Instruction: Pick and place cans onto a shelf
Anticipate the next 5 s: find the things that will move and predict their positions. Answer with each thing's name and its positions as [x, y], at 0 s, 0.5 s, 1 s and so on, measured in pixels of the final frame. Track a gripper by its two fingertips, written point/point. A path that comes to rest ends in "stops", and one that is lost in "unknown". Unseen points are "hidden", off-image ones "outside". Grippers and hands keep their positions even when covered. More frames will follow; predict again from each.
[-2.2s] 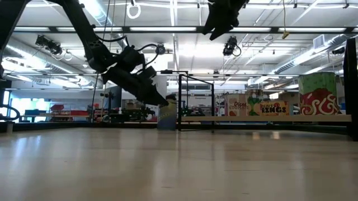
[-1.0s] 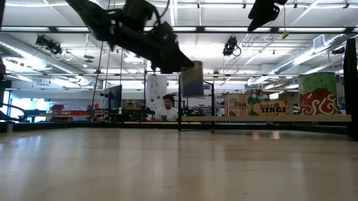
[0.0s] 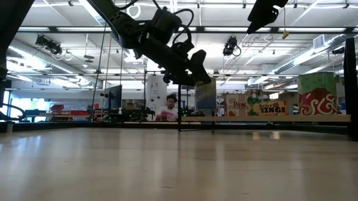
robot's left gripper: [197, 86]/[210, 82] [197, 88]/[211, 83] [194, 91]/[208, 87] [193, 90]/[208, 86] [193, 90]/[208, 86] [194, 89]/[209, 85] [196, 88]/[210, 85] [196, 88]/[211, 84] [197, 87]/[212, 83] [190, 75]/[208, 70] [169, 58]/[180, 47]
robot's right gripper: [248, 21]/[247, 34] [250, 19]/[248, 33] [251, 18]/[249, 33] [254, 16]/[251, 33] [256, 17]/[252, 34] [259, 19]/[255, 36] [259, 19]/[255, 36] [262, 15]/[256, 34] [263, 14]/[257, 33] [263, 13]/[255, 32] outside/[262, 9]

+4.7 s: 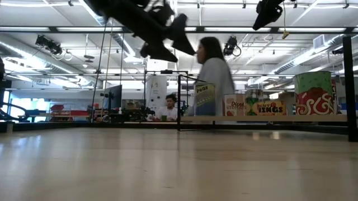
robot's left gripper: [179, 62]/[196, 56] [168, 68]/[179, 58] [192, 90]/[201, 89] [191, 102]/[199, 102] [189, 104]/[195, 105] [196, 109]/[197, 109] [222, 83]/[223, 83] [210, 79]/[210, 79] [205, 86]/[205, 86] [206, 85]/[206, 85] [208, 76]/[210, 75]
robot's right gripper: [266, 9]/[254, 30] outside outside outside outside outside outside outside outside outside outside

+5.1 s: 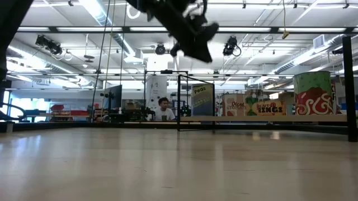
carrots can: hidden hidden hidden hidden hidden hidden [230, 65] [227, 82] [224, 98] [224, 102] [224, 102]
robot's left gripper: [210, 64]/[212, 64] [210, 38]/[219, 32] [210, 28]/[222, 16] [212, 24]/[224, 10] [168, 33]/[172, 29] [129, 56]/[131, 54] [119, 46]/[120, 43] [123, 45]/[125, 43] stops
robot's right gripper: outside outside outside outside outside [258, 1]/[253, 21] [226, 56]/[237, 59] [219, 85]/[231, 87] [216, 91]/[229, 93] [214, 95]/[229, 98] [209, 94]/[223, 97]

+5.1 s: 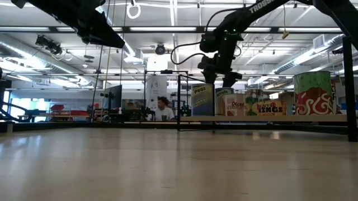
robot's left gripper: [123, 46]/[125, 44] [125, 45]/[126, 42] outside [125, 26]/[125, 26] [119, 39]/[119, 38] [107, 51]/[107, 51] [99, 53]/[99, 53] stops
robot's right gripper: [207, 93]/[222, 96] [211, 72]/[224, 76] [217, 21]/[219, 27] outside outside outside outside outside outside [321, 4]/[319, 5] outside

